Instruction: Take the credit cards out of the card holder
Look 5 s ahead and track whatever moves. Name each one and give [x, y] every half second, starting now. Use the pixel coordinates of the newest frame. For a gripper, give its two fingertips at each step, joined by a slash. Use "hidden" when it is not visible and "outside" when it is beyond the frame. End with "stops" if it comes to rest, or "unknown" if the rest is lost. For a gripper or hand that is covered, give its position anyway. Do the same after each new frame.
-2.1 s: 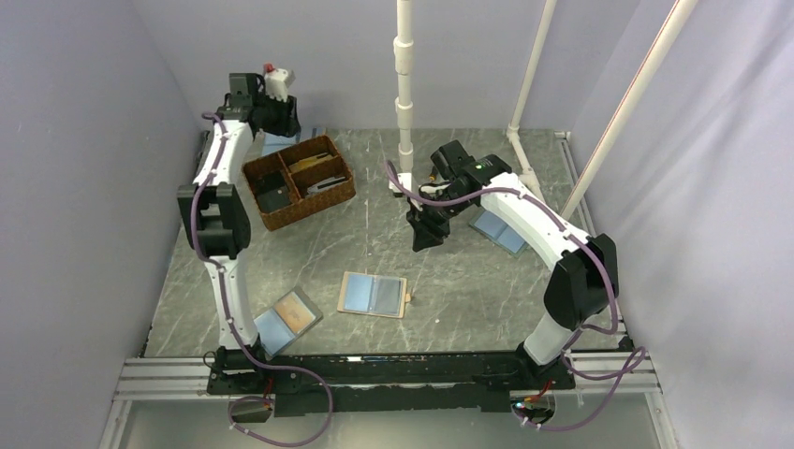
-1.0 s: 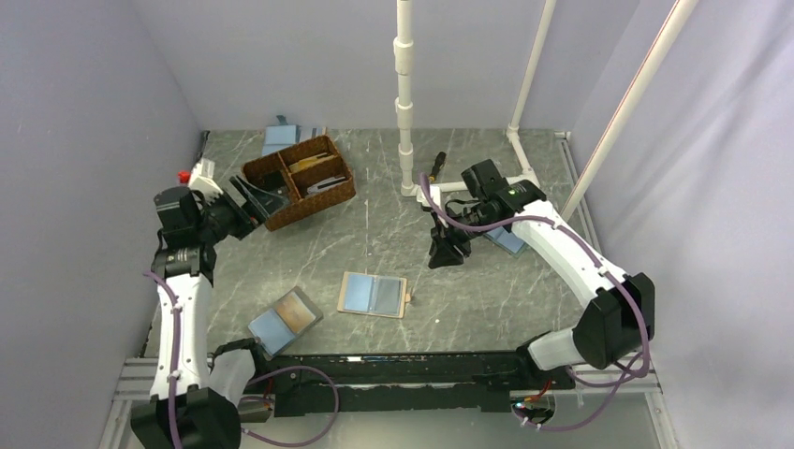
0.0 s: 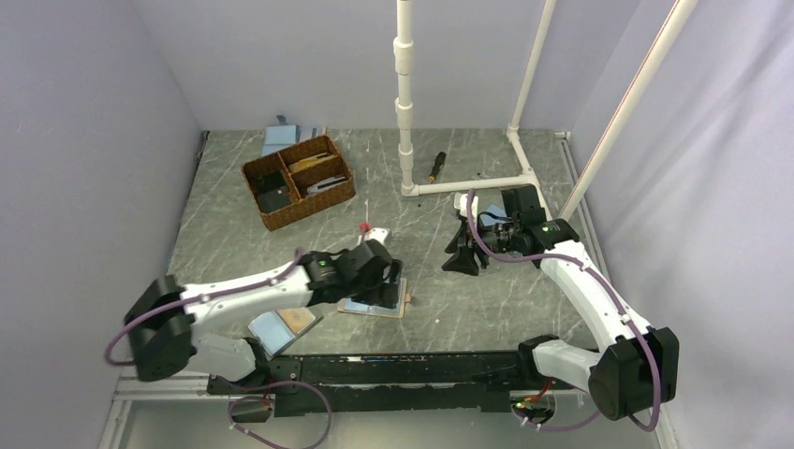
tan card holder with blue sleeves: [373, 295] [373, 295] [373, 295] [373, 295] [372, 295] [360, 296] stops
left gripper: [399, 288]/[395, 306] [410, 281]/[402, 297] [411, 284]/[403, 297] [411, 287]/[403, 297] [403, 294]/[394, 301] [371, 291]/[361, 299] [344, 286]/[334, 296] [357, 284]/[350, 296] [380, 283]/[375, 296] [390, 287]/[386, 299] [390, 290]/[385, 302]

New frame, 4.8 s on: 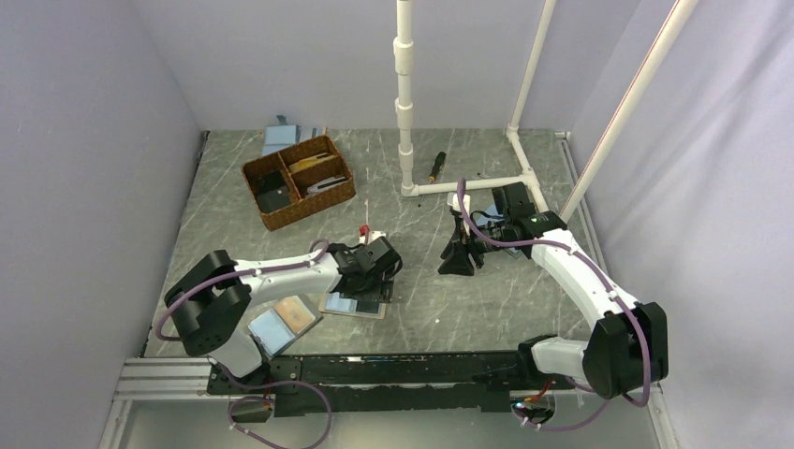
tan card holder with blue sleeves: [355, 296] [354, 296] [361, 297] [372, 297] [388, 294] [389, 294] stops
left gripper: [391, 289]/[386, 301] [390, 293]/[385, 304] [390, 294]/[382, 308] [395, 294]/[387, 309] [408, 289]/[402, 305] [409, 289]/[402, 305] [409, 289]/[403, 304] [409, 289]/[403, 304] [409, 290]/[403, 304] [409, 290]/[403, 304] [415, 288]/[408, 298]
right gripper: [438, 272]/[473, 275] [438, 272]/[473, 275] [428, 277]/[462, 277] [417, 280]/[448, 277] [409, 279]/[437, 273] stops

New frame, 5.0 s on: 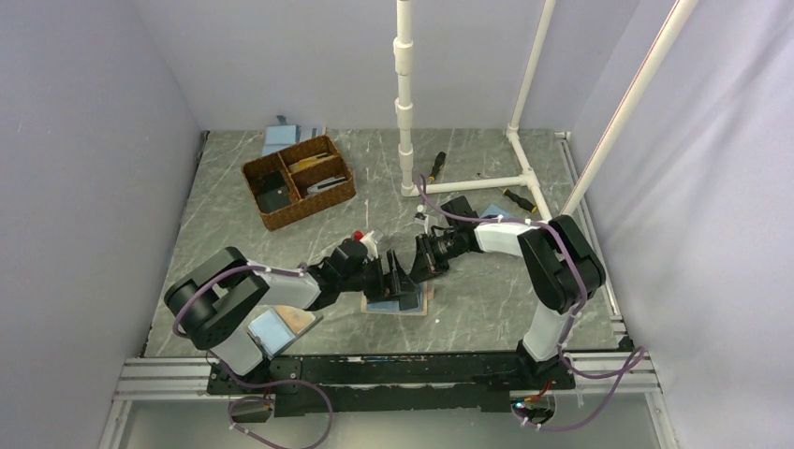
tan card holder with blue sleeves: [396, 294] [395, 292] [394, 291] [393, 289] [392, 287] [391, 285] [390, 284] [389, 282] stops
left gripper: [416, 288]/[408, 298] [413, 287]/[406, 297] [410, 287]/[403, 296] [407, 286]/[401, 295] [405, 286]/[398, 294] [402, 285]/[396, 294] [399, 285]/[393, 293] [396, 285]/[390, 292] [393, 284]/[388, 291] stops
right gripper: [413, 282]/[438, 275] [413, 281]/[436, 276] [413, 281]/[435, 276] [413, 281]/[433, 276] [413, 280]/[431, 277] [413, 280]/[429, 277] [413, 279]/[428, 277] [413, 279]/[426, 278] stops

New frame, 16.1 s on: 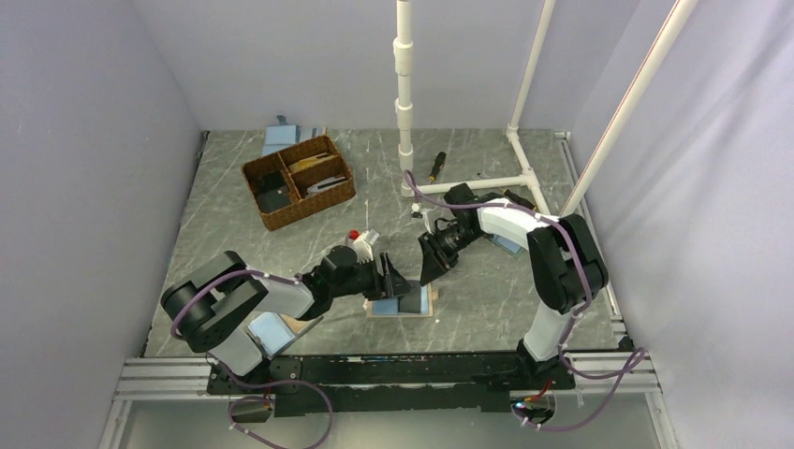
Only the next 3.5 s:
tan card holder with blue sleeves: [399, 298] [401, 296] [403, 296] [403, 296] [392, 296] [387, 293] stops
left gripper: [412, 287]/[403, 296] [408, 289]/[399, 298] [405, 291]/[399, 297] [402, 293]/[398, 297] [391, 293]/[387, 298] [384, 294]/[381, 298] [382, 296]/[379, 301] [376, 295]/[373, 300]
right gripper: [422, 285]/[431, 280] [419, 293]/[427, 290] [419, 296]/[425, 293] [418, 297]/[424, 294] [416, 288]/[422, 287] [418, 290]/[424, 288] [416, 297]/[422, 296] [411, 295]/[416, 294]

